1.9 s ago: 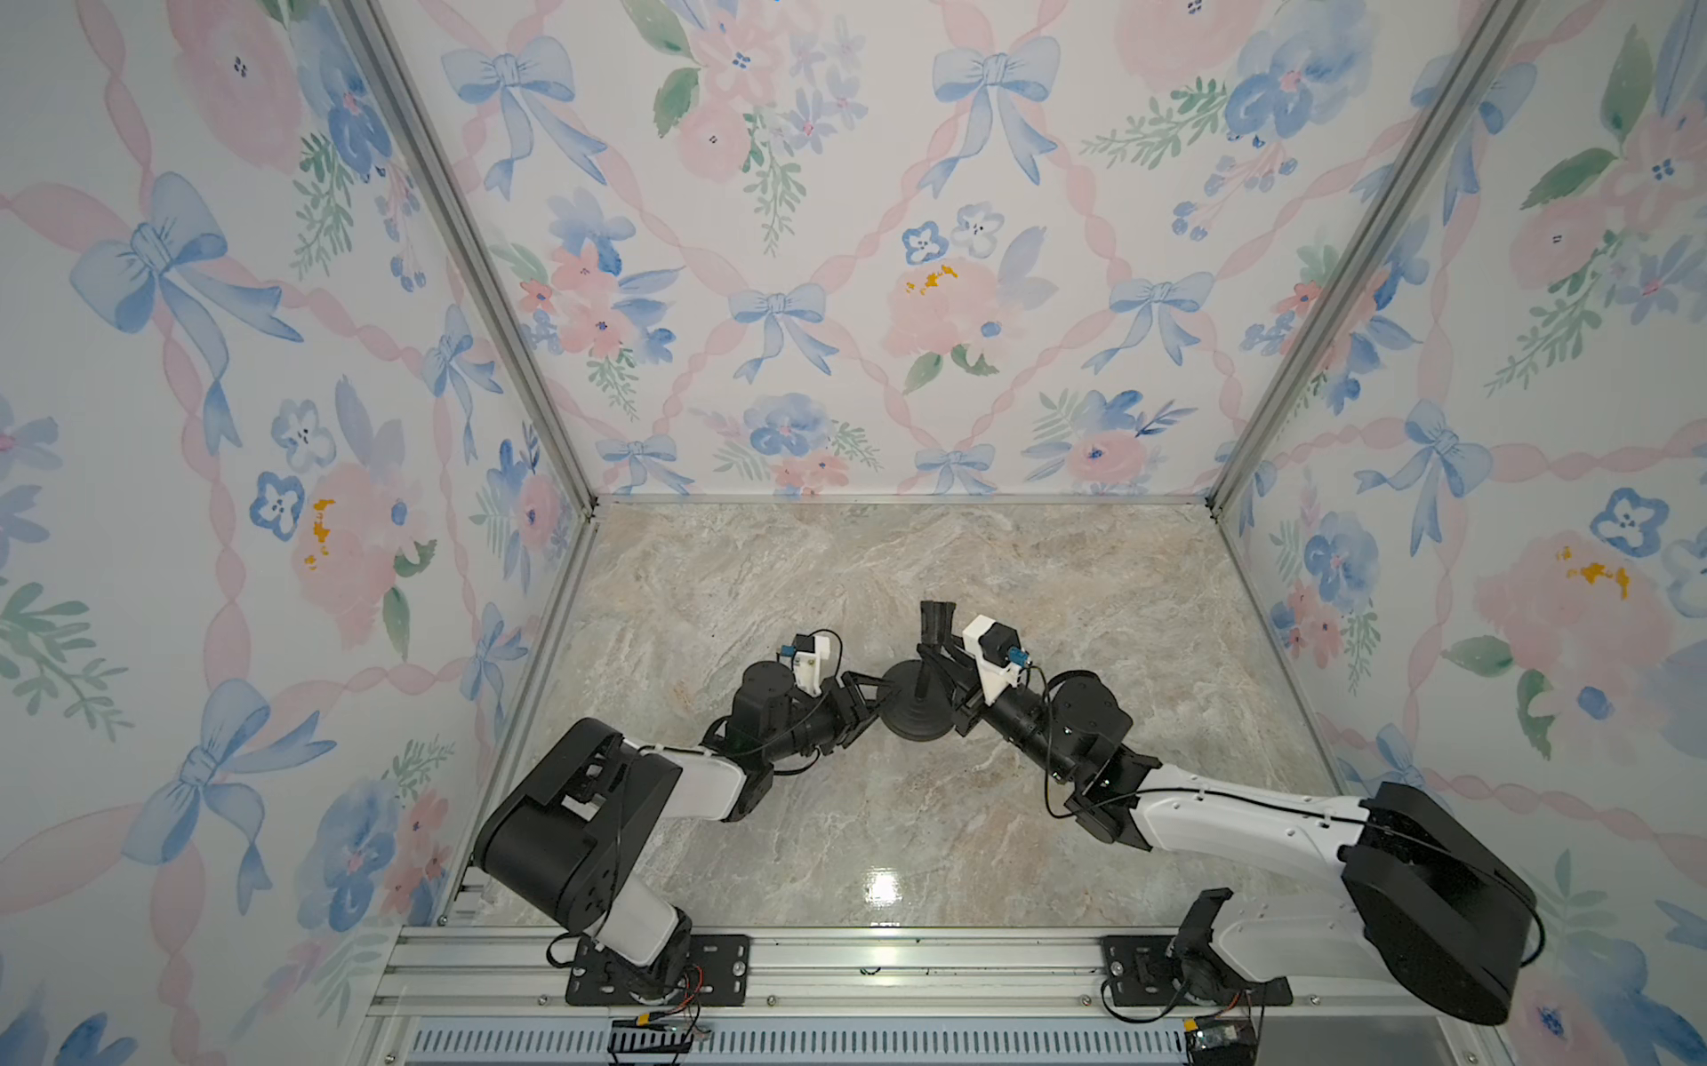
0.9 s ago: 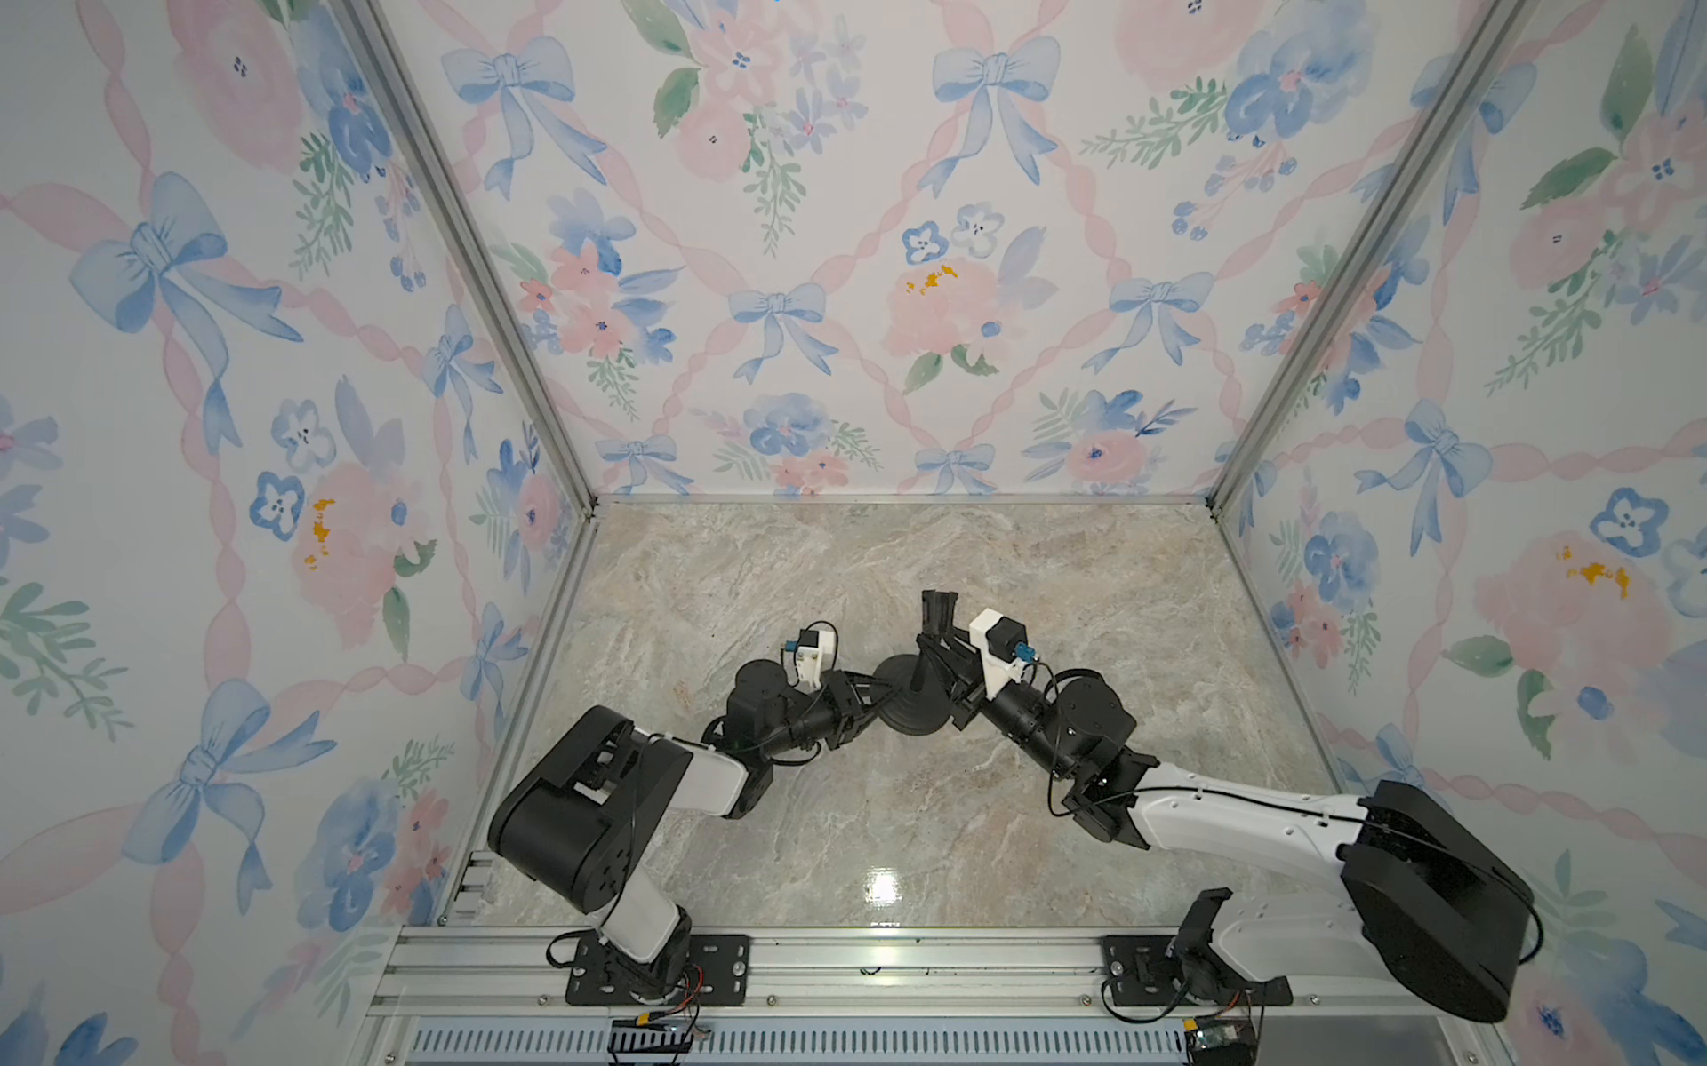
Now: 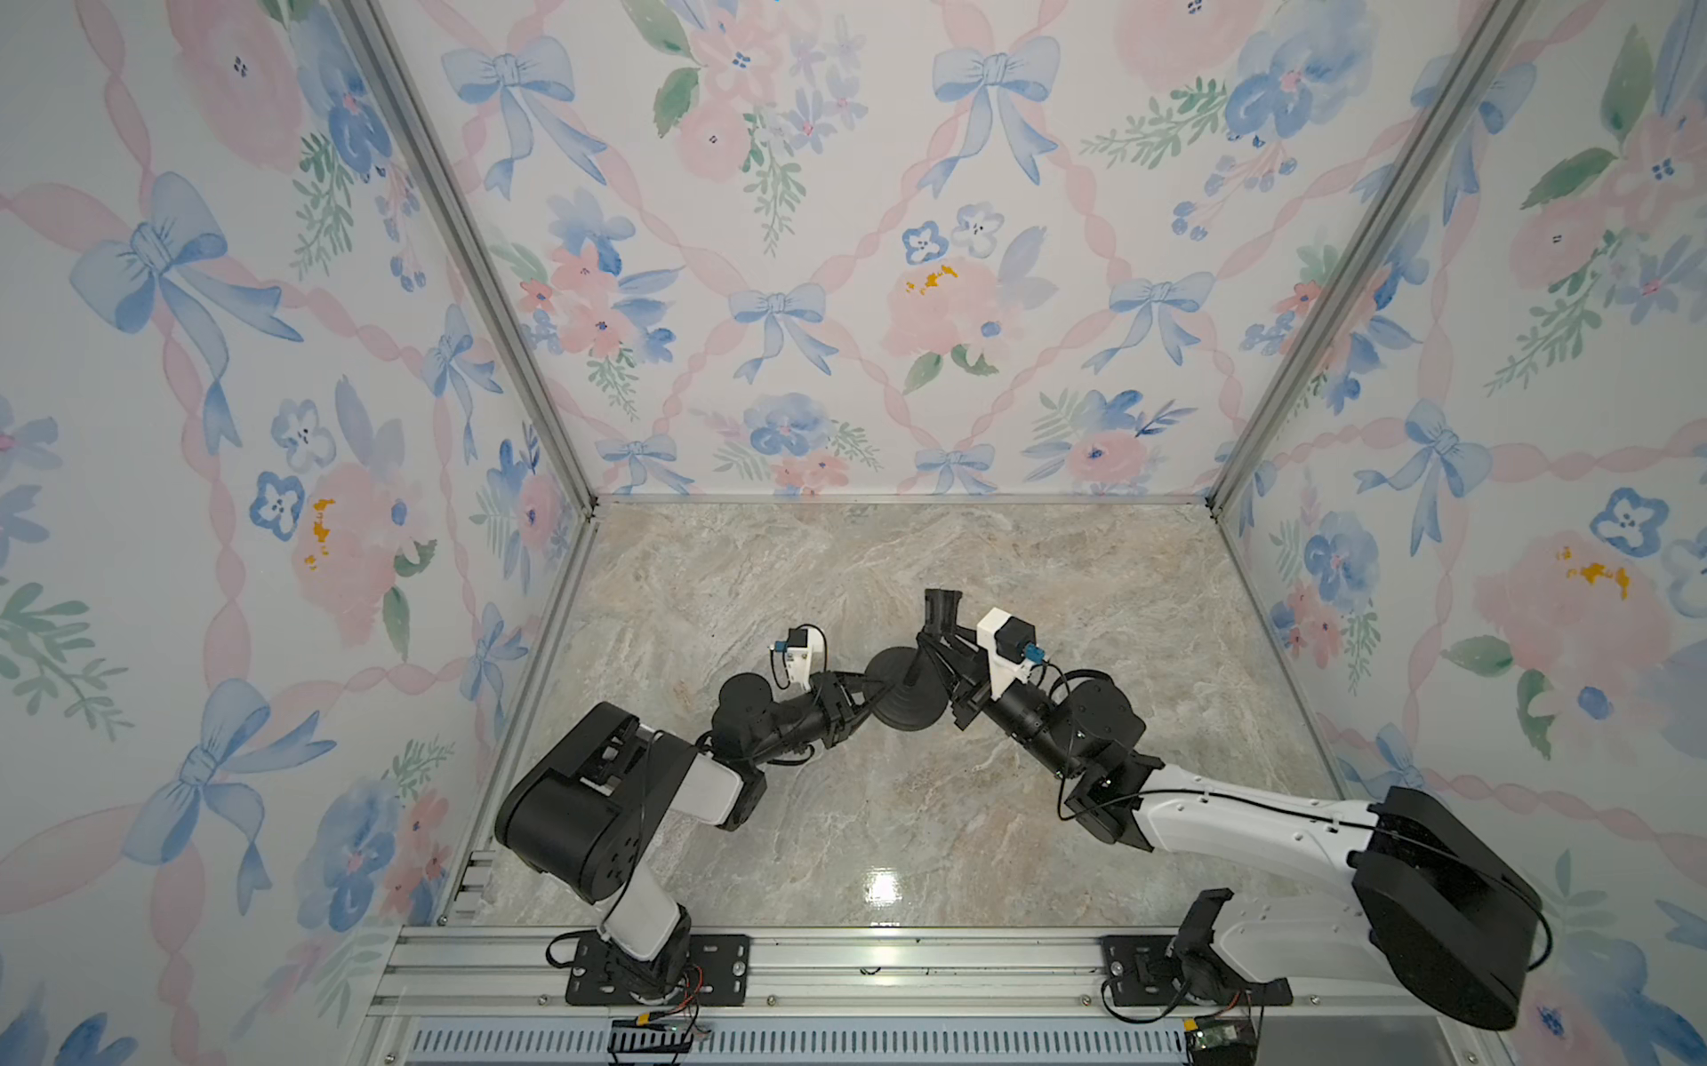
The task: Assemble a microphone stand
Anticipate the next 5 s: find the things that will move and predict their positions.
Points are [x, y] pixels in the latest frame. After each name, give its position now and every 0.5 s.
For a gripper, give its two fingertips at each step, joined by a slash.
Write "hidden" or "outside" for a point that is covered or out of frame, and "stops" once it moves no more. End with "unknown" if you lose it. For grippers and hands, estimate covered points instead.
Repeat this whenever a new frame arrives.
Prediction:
black round stand base: [907, 688] [904, 690] [891, 699] [872, 706] [859, 706] stops
black pole with microphone clip: [934, 629] [926, 629] [917, 638] [915, 653] [912, 672] [918, 677] stops
robot's left gripper: [890, 689]/[892, 683] [888, 693]/[889, 686] [877, 698]/[879, 692] [860, 708]/[864, 702] [846, 706]/[852, 702] stops
robot's right gripper: [922, 632]/[934, 621] [921, 635]/[946, 611] [963, 697]/[983, 642] [970, 694]/[970, 623] [969, 696]/[966, 623] [947, 694]/[948, 630] [944, 681]/[949, 643] [941, 677]/[958, 650] [937, 669]/[961, 655] [946, 687]/[979, 657] [985, 716]/[978, 645]

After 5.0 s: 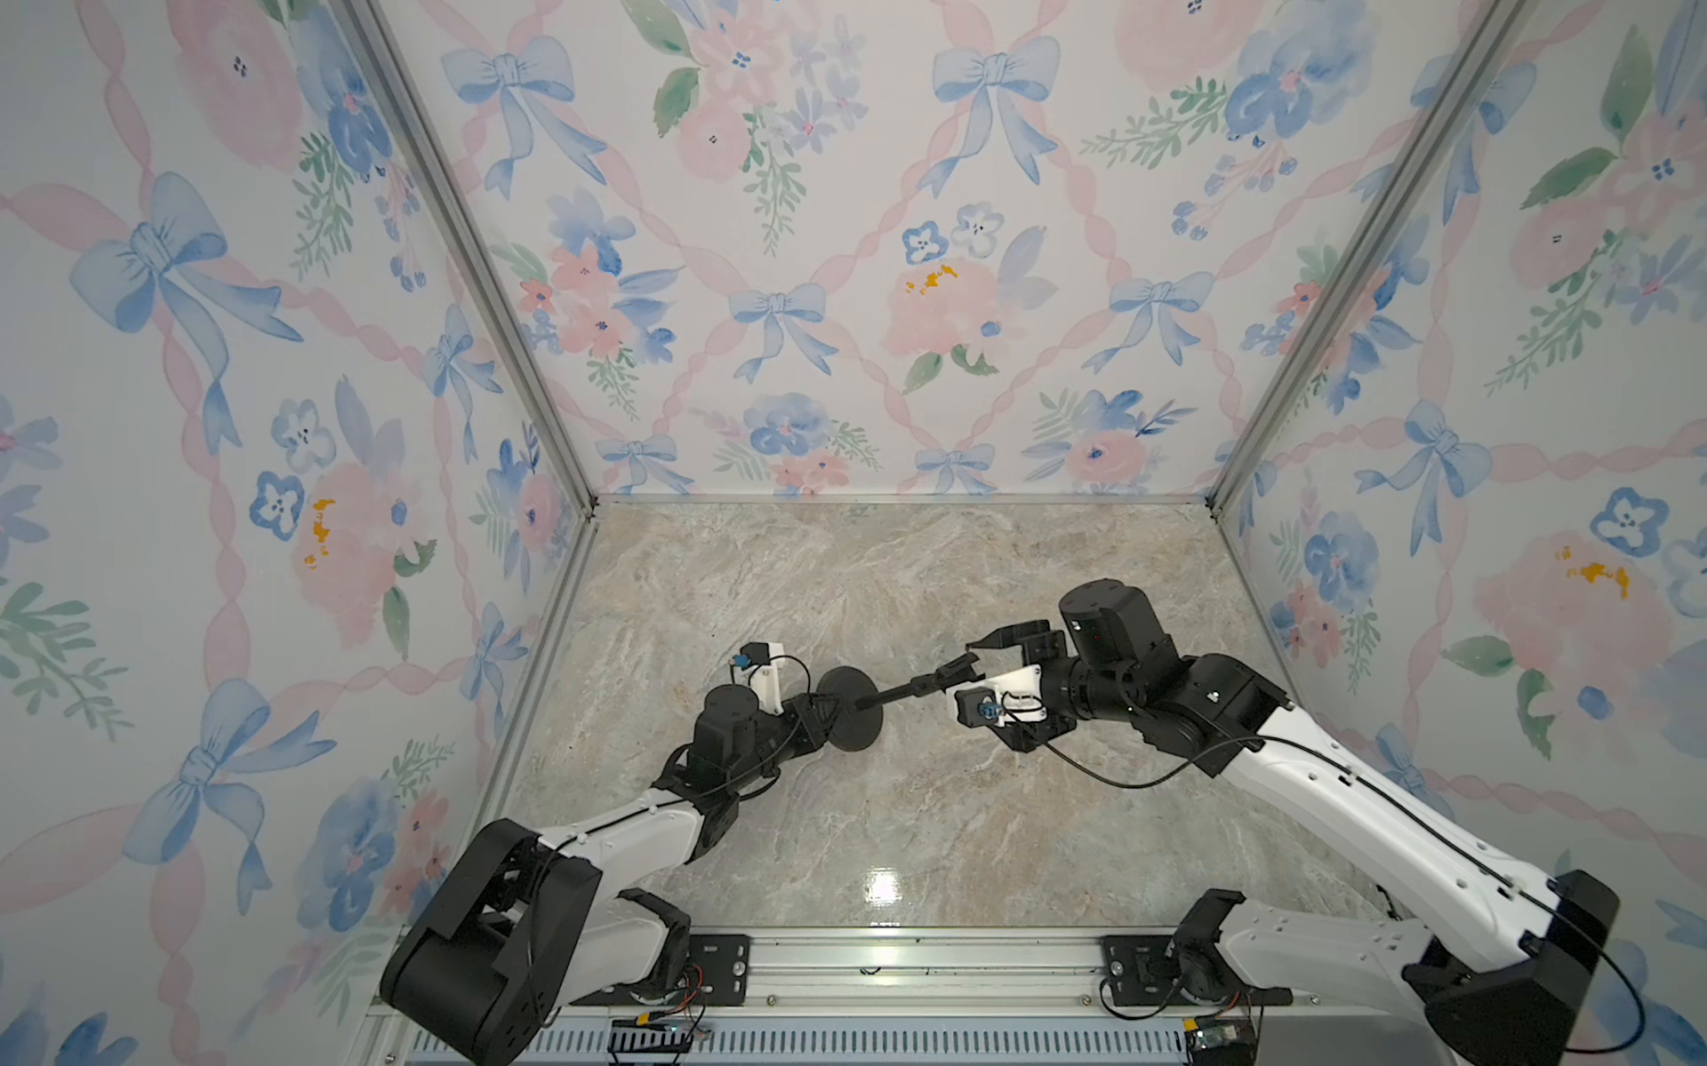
robot's right gripper: [981, 714]/[972, 645] [960, 696]/[956, 666] [945, 689]/[958, 672] [990, 719]/[1006, 650] [970, 721]/[953, 652] [965, 716]/[953, 670] [945, 714]/[956, 677] [943, 719]/[971, 683] [980, 734]/[972, 648] [966, 743]/[946, 686] [948, 714]/[944, 685]

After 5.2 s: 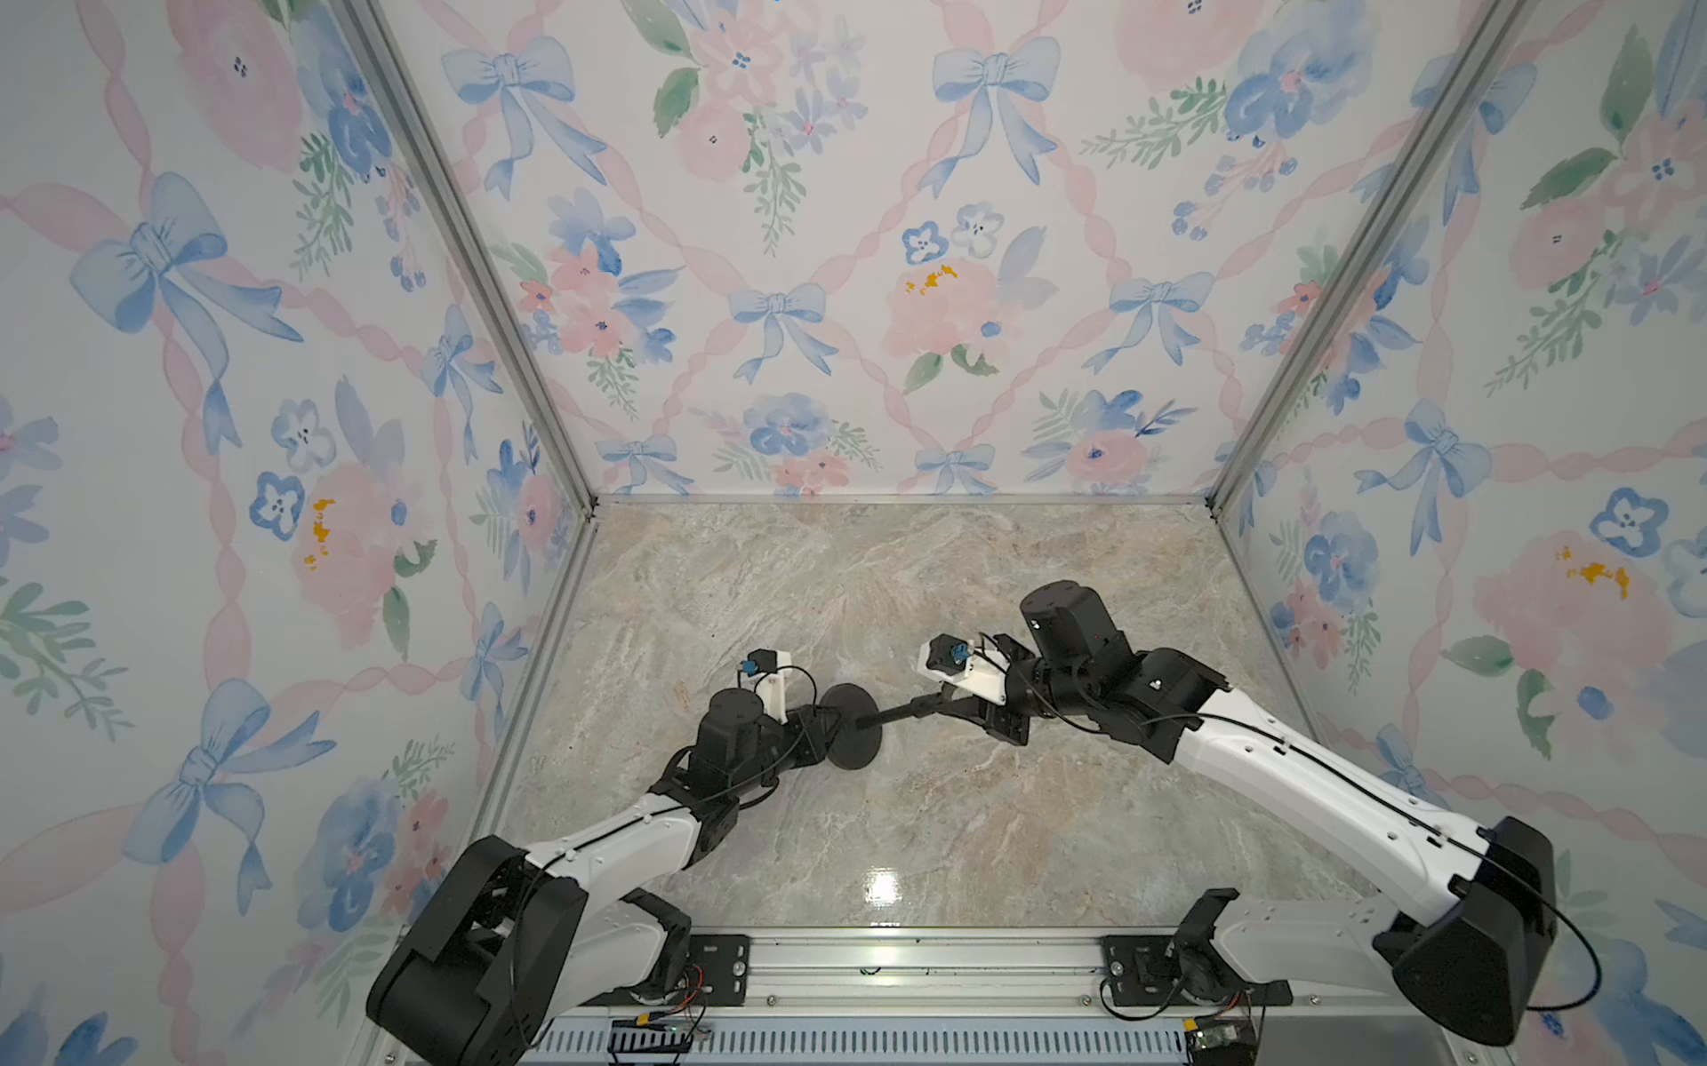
robot's right gripper: [937, 708]/[941, 681] [914, 690]/[939, 679] [981, 738]/[990, 650] [967, 726]/[956, 687] [954, 726]/[958, 692] [949, 727]/[968, 675] [972, 755]/[955, 688] [981, 740]/[963, 698] [978, 744]/[971, 717] [938, 744]/[949, 725] [932, 735]/[952, 701]

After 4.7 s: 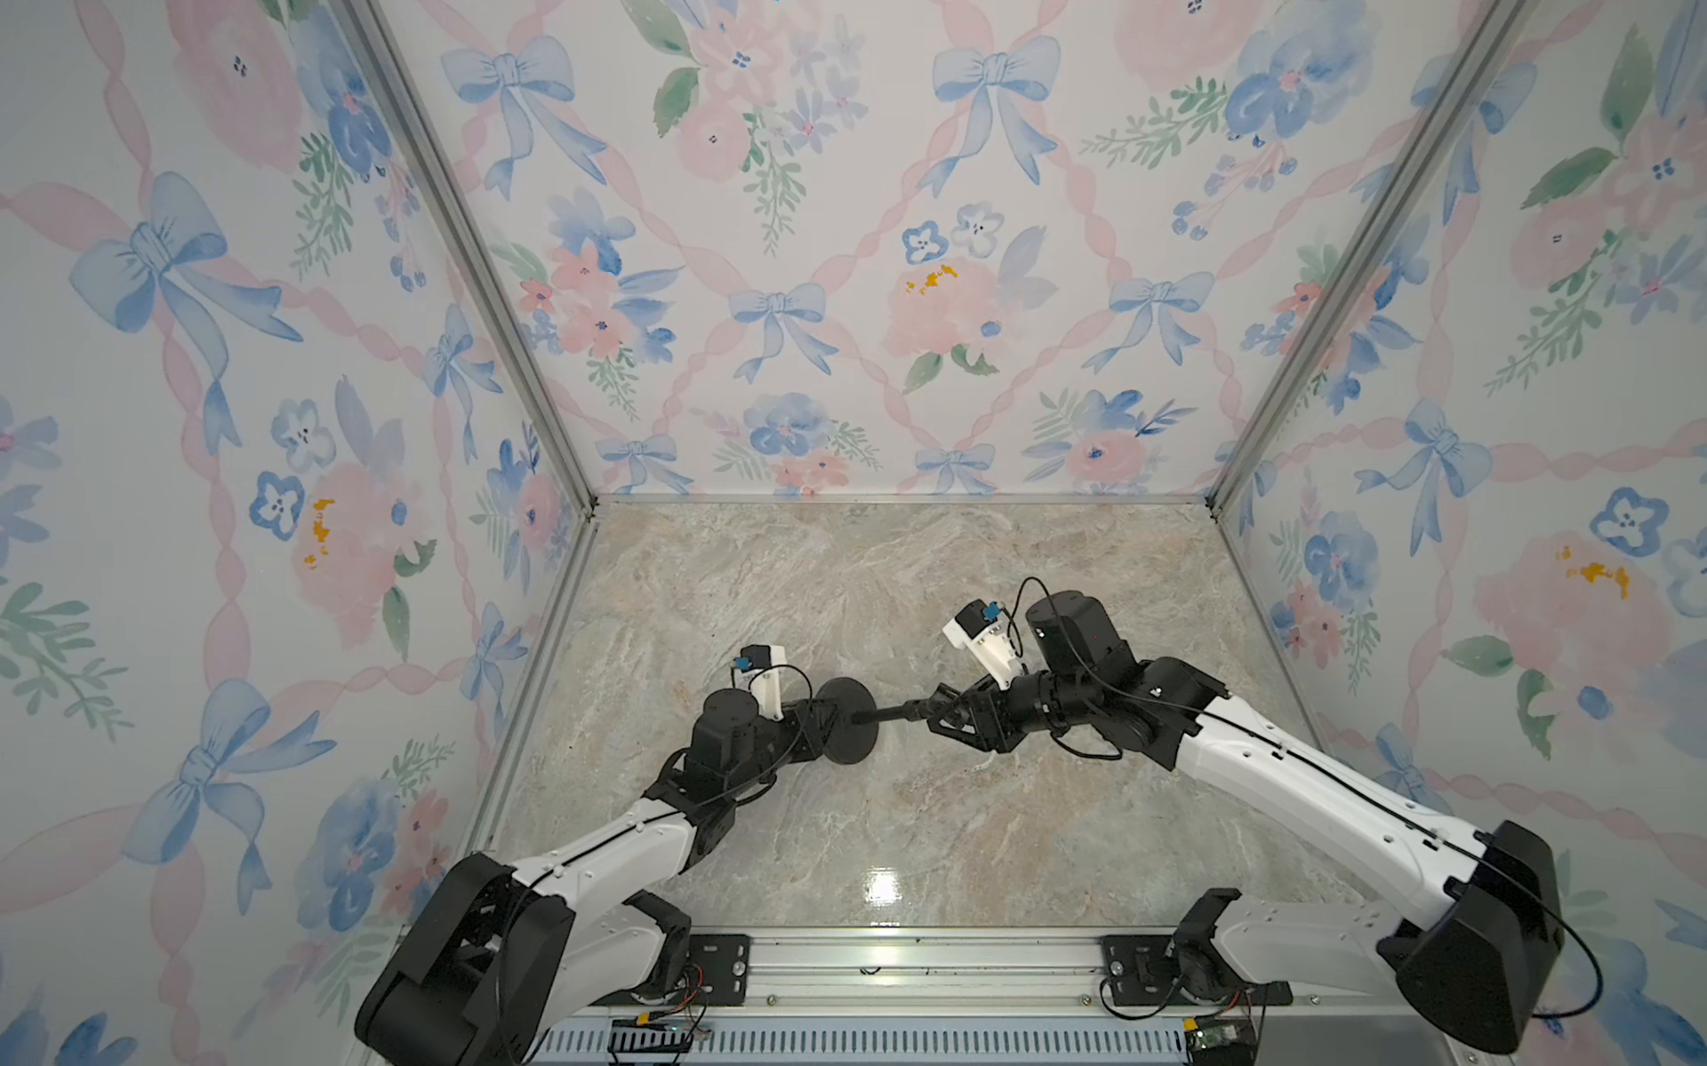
black round stand base: [845, 720] [853, 717] [864, 728] [862, 735] [859, 730] [966, 719] [1023, 715] stops
black pole with microphone clip: [931, 709] [936, 709] [944, 722] [940, 732] [933, 720] [1004, 672] [1039, 651] stops
robot's left gripper: [833, 704]/[842, 703] [841, 700]/[849, 698] [854, 711]/[862, 710] [859, 717]/[867, 715] [847, 710]/[855, 708] [832, 688]/[871, 678] [778, 673]/[829, 663] [742, 670]/[800, 658] [702, 661]/[768, 648] [709, 667]/[775, 655] [716, 669]/[781, 658]
robot's right gripper: [930, 722]/[943, 713] [978, 768]/[987, 690] [985, 756]/[959, 698] [970, 756]/[955, 714] [935, 734]/[952, 700] [1001, 675]/[1029, 658] [1025, 640]/[1056, 630] [1021, 651]/[1081, 628] [1065, 622]/[1121, 616] [1026, 594]/[1074, 590] [1024, 619]/[1065, 614]

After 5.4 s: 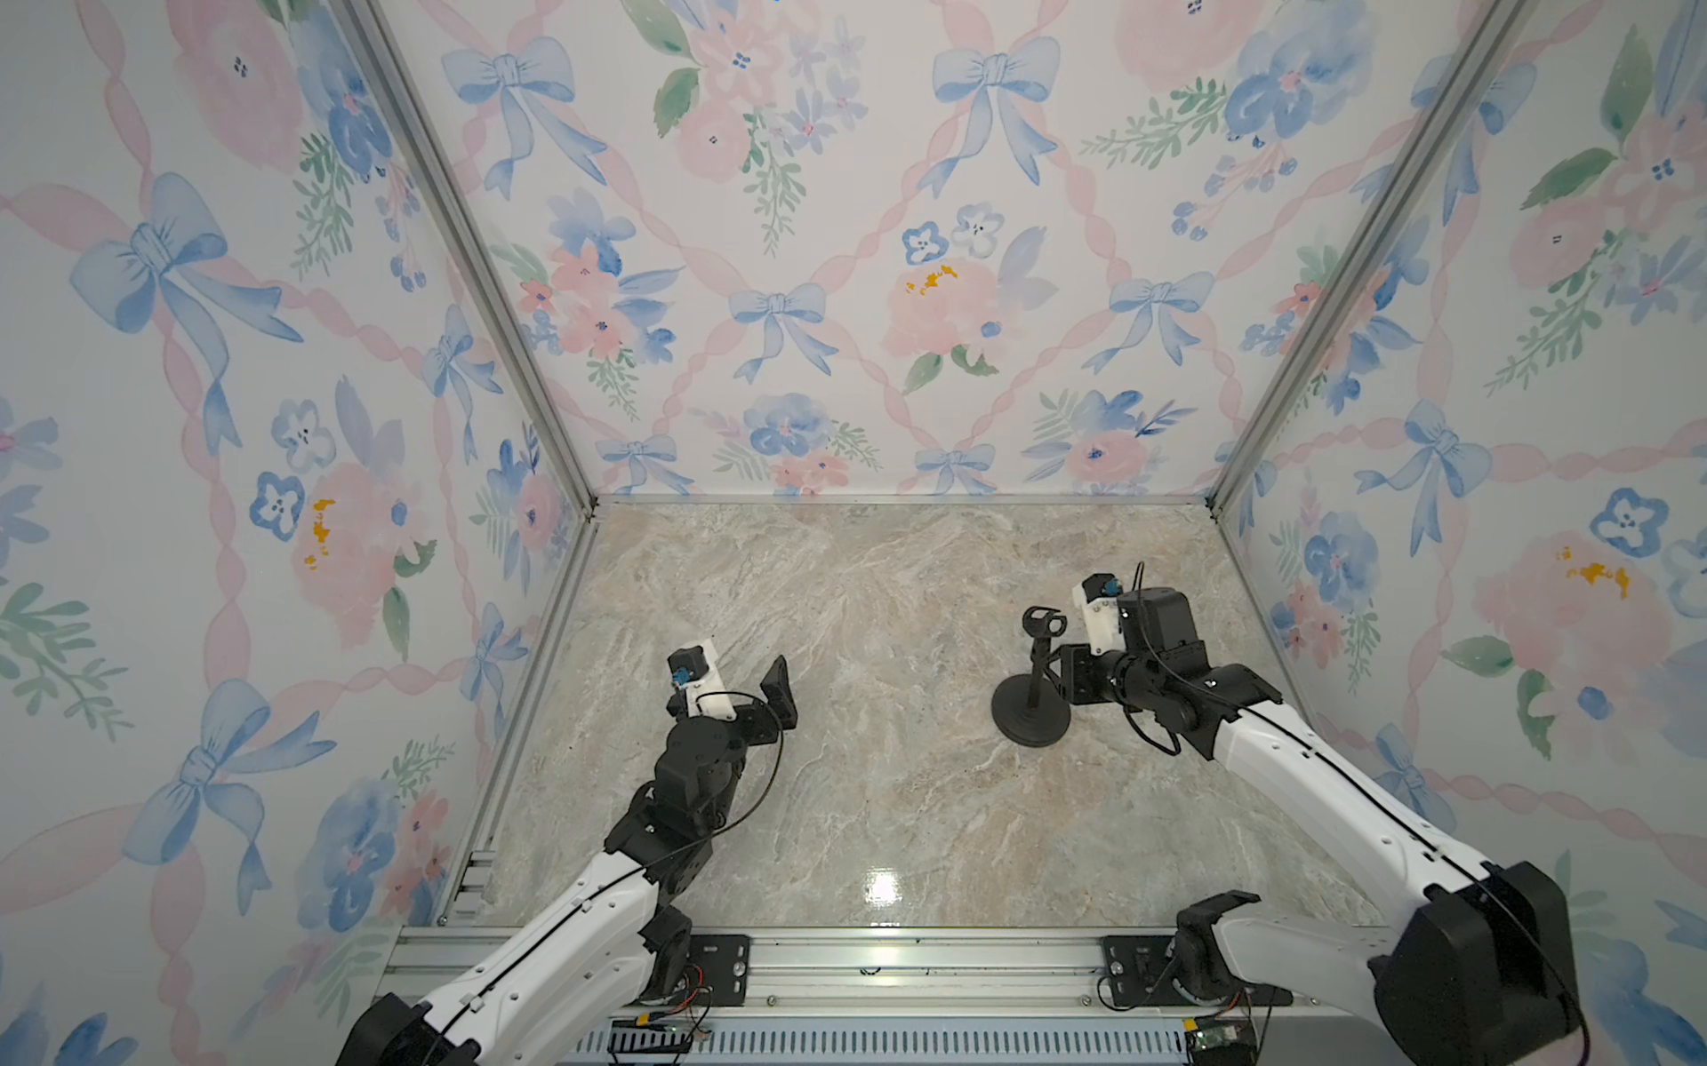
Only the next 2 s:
robot's left gripper: [716, 669]/[781, 658] [716, 668]/[781, 659] [701, 670]/[770, 681] [684, 647]/[750, 655] [677, 641]/[743, 644]
robot's right gripper: [1044, 661]/[1071, 659] [1043, 664]/[1081, 660] [1110, 671]/[1182, 674] [1109, 661]/[1176, 667] [1109, 628]/[1176, 635]

